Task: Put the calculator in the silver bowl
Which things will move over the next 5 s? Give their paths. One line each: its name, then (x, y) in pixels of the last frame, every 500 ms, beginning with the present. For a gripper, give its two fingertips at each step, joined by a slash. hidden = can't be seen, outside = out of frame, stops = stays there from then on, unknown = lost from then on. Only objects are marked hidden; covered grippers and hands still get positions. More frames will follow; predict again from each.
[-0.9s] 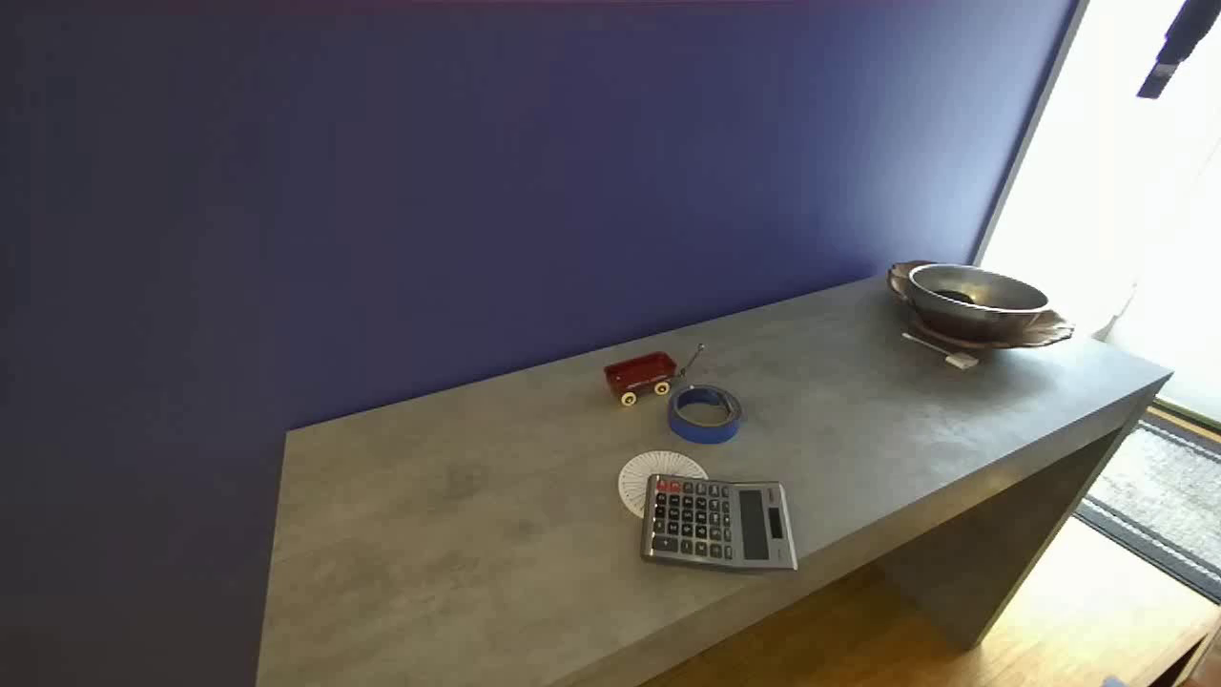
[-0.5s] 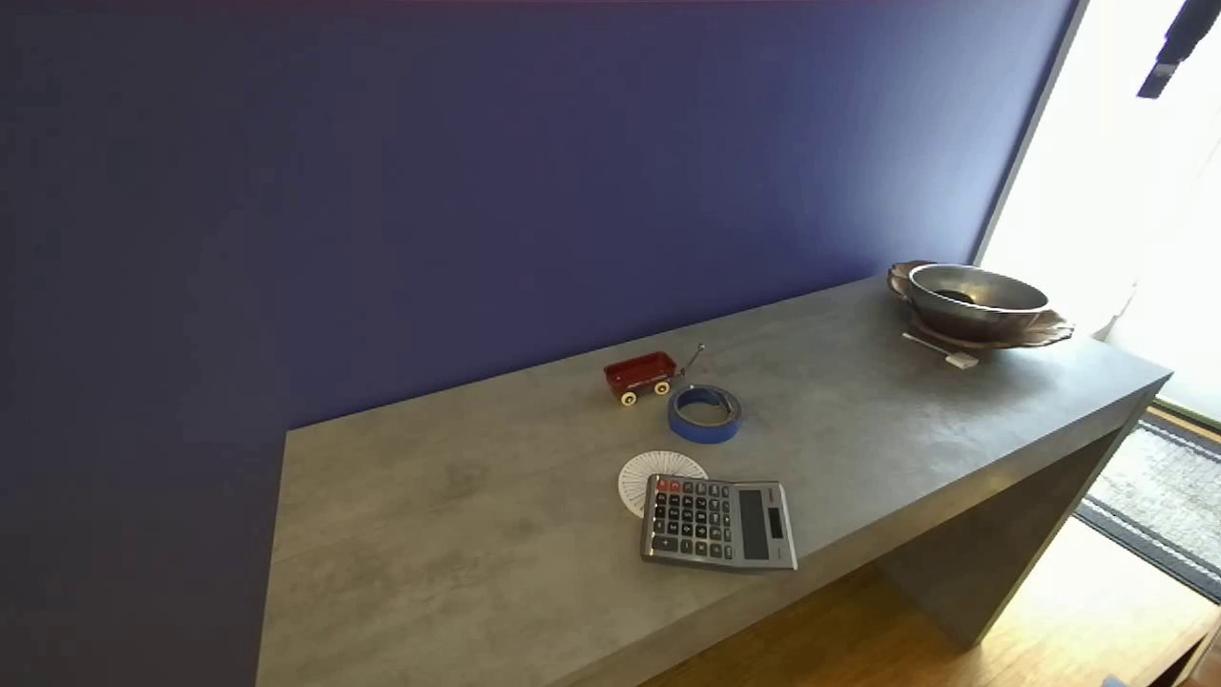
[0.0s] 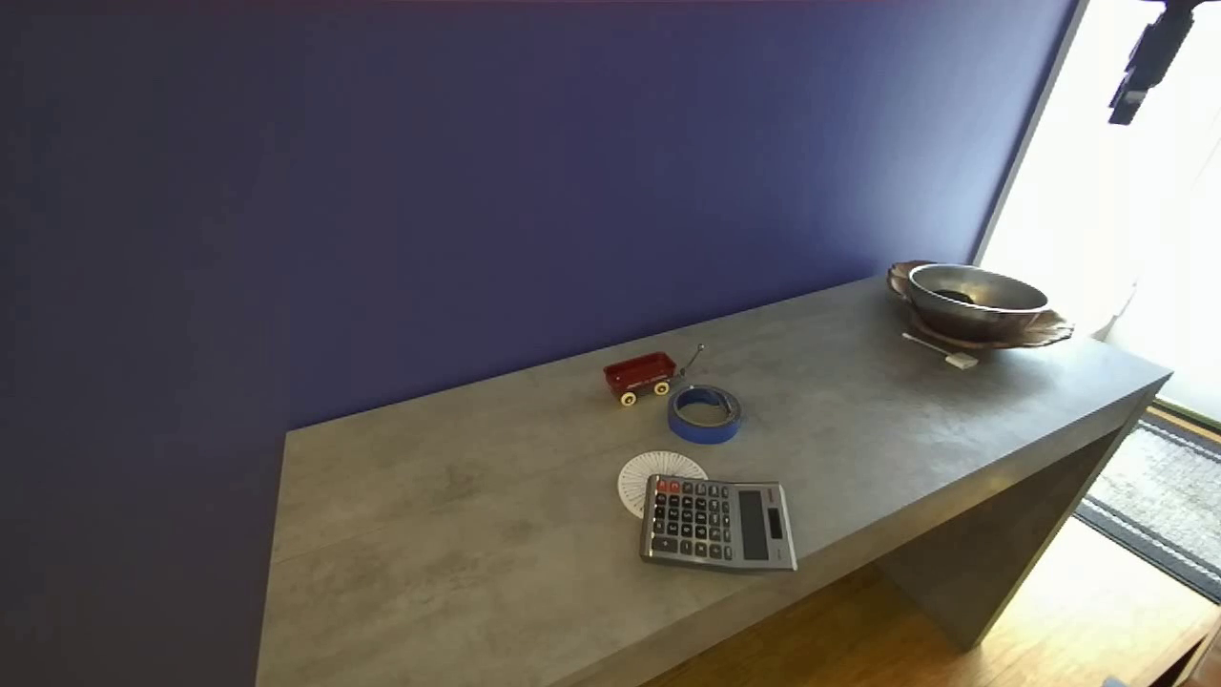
gripper: (1118, 107)/(1116, 122) (979, 246)/(1002, 259) (913, 328)/(941, 336) (901, 319)/(922, 313) (886, 327)/(894, 315) (888, 331)/(895, 318) (915, 409)/(919, 389) (907, 425)/(910, 402) (878, 460)/(865, 433) (872, 505)/(857, 482) (842, 526)/(820, 497)

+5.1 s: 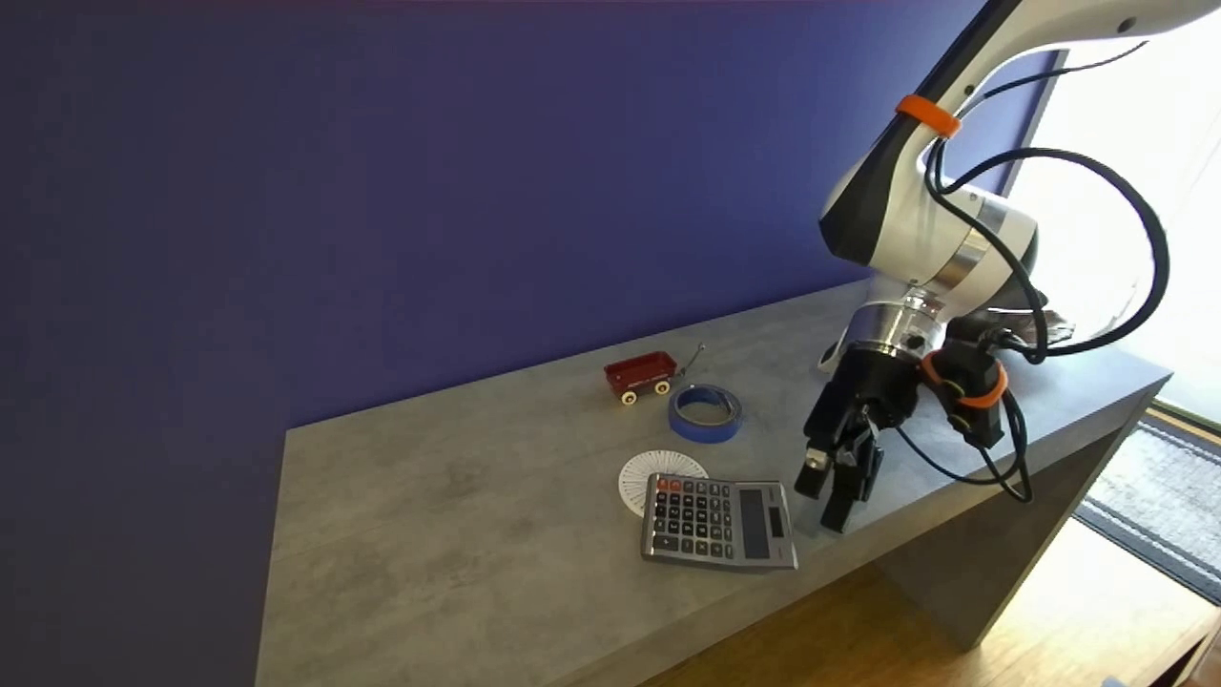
grey calculator: (719, 523) (719, 523) (719, 523) (712, 521) (712, 494) (745, 383) (832, 323) (863, 300) (926, 271) (964, 262) (973, 276)
gripper: (835, 530)/(812, 500) (795, 527)/(767, 492) (779, 524)/(759, 500) (762, 523)/(758, 517) (766, 502)/(764, 493) (794, 390)/(790, 381) (885, 328)/(880, 320) (903, 304)/(898, 296) (974, 257)/(969, 250) (1013, 258)/(1007, 251) (1029, 266)/(1023, 259)

